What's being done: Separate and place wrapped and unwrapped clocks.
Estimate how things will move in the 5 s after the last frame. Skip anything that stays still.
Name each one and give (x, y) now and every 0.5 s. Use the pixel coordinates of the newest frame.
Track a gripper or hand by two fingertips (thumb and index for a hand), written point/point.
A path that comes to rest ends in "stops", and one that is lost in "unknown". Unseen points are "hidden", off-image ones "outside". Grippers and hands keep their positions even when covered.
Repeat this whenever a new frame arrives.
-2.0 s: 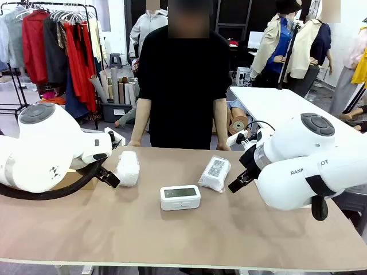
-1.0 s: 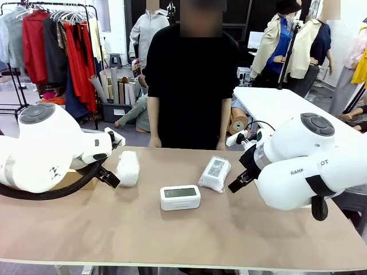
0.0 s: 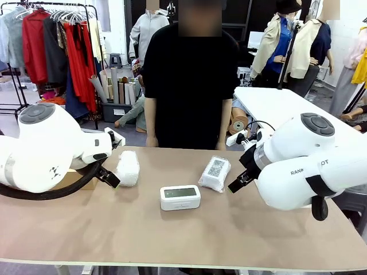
robot's left gripper: (116, 186)/(98, 174) (118, 191)/(102, 178) (123, 174)/(112, 161) (121, 164)/(119, 147) (121, 154)/(121, 137) (120, 154)/(120, 137) (114, 138)/(115, 122) (98, 132)/(104, 115) (94, 130)/(100, 113) (96, 124)/(100, 109) (98, 123)/(102, 109)
robot's right gripper: (248, 177)/(230, 190) (239, 186)/(223, 198) (245, 171)/(234, 183) (245, 153)/(242, 165) (247, 149)/(247, 163) (247, 148)/(248, 163) (257, 131)/(263, 147) (267, 123)/(273, 138) (272, 120)/(279, 133) stops

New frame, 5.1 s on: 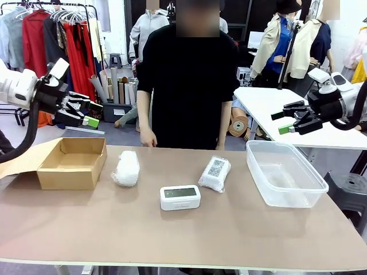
hand on the left: (155, 144)/(151, 148) (159, 123)/(157, 127) (167, 134)/(167, 143) (175, 154)/(179, 168) (178, 156)/(181, 170) (181, 152)/(177, 170) (180, 150)/(176, 168) (181, 149)/(177, 167) (179, 148)/(175, 166) (178, 148)/(174, 165) (177, 147)/(173, 164)
hand on the right: (216, 154)/(218, 161) (218, 154)/(220, 161) (221, 153)/(223, 160) (224, 152)/(226, 159) (223, 151)/(225, 157) (221, 150)/(223, 157) (218, 151)/(220, 158) stops
robot's right gripper: (272, 119)/(279, 131) (272, 119)/(279, 131) (272, 119)/(279, 131) (272, 119)/(279, 131) (272, 119)/(279, 131) (272, 119)/(279, 131) (272, 119)/(279, 131) (267, 114)/(273, 127) (256, 111)/(263, 125) (247, 128)/(254, 143) (245, 136)/(253, 151)

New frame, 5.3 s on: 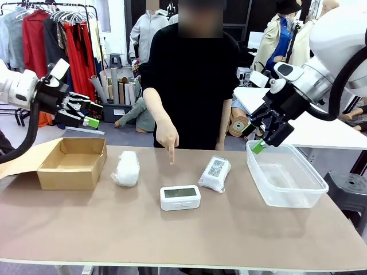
hand on the left: (176, 146)/(172, 164) (176, 146)/(172, 164) (176, 146)/(171, 164) (175, 146)/(171, 163) (174, 145)/(170, 163) (174, 145)/(169, 162) (173, 145)/(168, 163) (173, 146)/(168, 163) (173, 146)/(169, 162) (173, 146)/(169, 162) (174, 142)/(171, 156)
robot's right gripper: (245, 136)/(253, 151) (245, 136)/(253, 151) (243, 136)/(251, 152) (215, 137)/(222, 153) (195, 156)/(201, 170) (187, 175)/(196, 188) (184, 171)/(194, 189) (187, 179)/(194, 199) (186, 180)/(193, 200) (182, 181)/(189, 200) (180, 180)/(186, 199)

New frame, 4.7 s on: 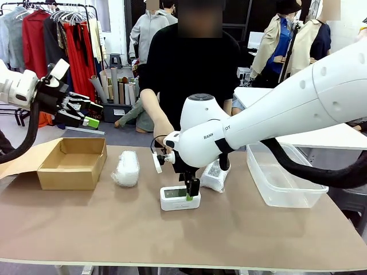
white unwrapped digital clock: (180, 198) (180, 198) (180, 198) (180, 198) (180, 200) (181, 202) (181, 202) (183, 179) (184, 151) (182, 125) (184, 117)
hand on the left: (173, 146)/(169, 162) (176, 135)/(174, 147) (177, 129)/(174, 139) (171, 133)/(167, 142) (154, 138)/(150, 144) (155, 140)/(151, 146) (154, 141)/(149, 148) (153, 143)/(149, 150) (152, 146)/(149, 153) (152, 147)/(149, 153) outside
robot's right gripper: (182, 182)/(188, 200) (180, 182)/(185, 200) (180, 186)/(185, 204) (180, 185)/(185, 202) (179, 189)/(184, 207) (180, 195)/(186, 212) (180, 196)/(184, 210) (179, 186)/(183, 200) (186, 149)/(189, 160) (183, 120)/(183, 131) (186, 111)/(186, 121)

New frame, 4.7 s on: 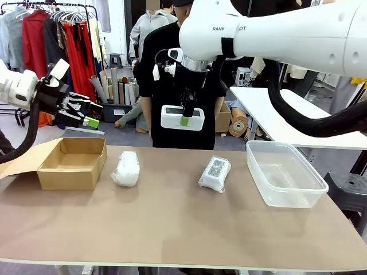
white unwrapped digital clock: (182, 118) (185, 116) (192, 111) (199, 106) (223, 99) (255, 92) (273, 93) (276, 96) (276, 97) (286, 111) (297, 134)
robot's right gripper: (183, 114)/(183, 124) (186, 112)/(186, 122) (186, 112)/(186, 122) (190, 109)/(190, 119) (224, 91)/(221, 101) (258, 86)/(251, 95) (279, 91)/(270, 99) (281, 94)/(271, 102) (281, 95)/(272, 102) (294, 108)/(284, 115) (309, 130)/(296, 135)

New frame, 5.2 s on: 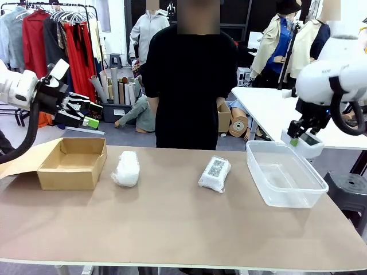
white unwrapped digital clock: (302, 143) (297, 161) (293, 170) (291, 171) (287, 174) (287, 178) (286, 180) stops
robot's right gripper: (309, 138)/(294, 142) (303, 160)/(286, 163) (300, 169)/(284, 172) (299, 169)/(283, 172) (294, 171)/(279, 175) (293, 176)/(278, 180) (293, 178)/(278, 181) (295, 178)/(278, 182) (295, 176)/(277, 180) (297, 169)/(278, 173) (297, 170)/(278, 174)

